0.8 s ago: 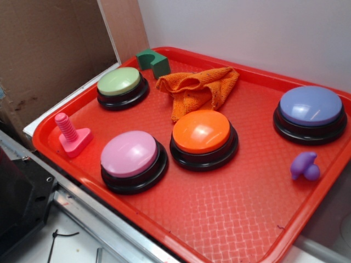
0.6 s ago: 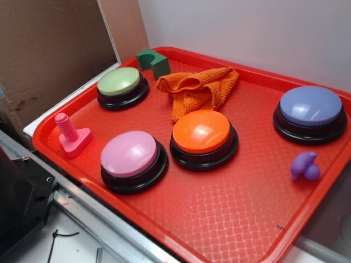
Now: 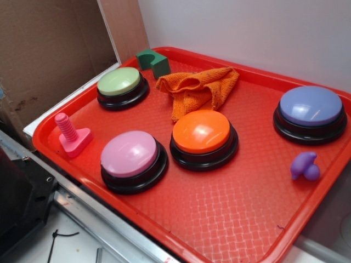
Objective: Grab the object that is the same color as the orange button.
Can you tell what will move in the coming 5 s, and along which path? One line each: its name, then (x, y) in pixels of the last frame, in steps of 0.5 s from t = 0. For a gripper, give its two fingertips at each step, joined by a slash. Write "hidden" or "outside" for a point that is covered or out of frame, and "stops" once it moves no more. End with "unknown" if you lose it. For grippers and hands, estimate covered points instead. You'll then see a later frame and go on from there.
orange cloth: (197, 90) (197, 90) (197, 90) (197, 90) (197, 90) (197, 90) (196, 91) (193, 92) (191, 93) (191, 60) (192, 5)
robot's right gripper: outside outside outside (178, 5)/(226, 14) (179, 6)/(227, 14) (211, 66)/(251, 79) (189, 92)/(224, 110) (173, 79)/(206, 95) (177, 89)/(193, 98) (193, 55)/(205, 58) outside

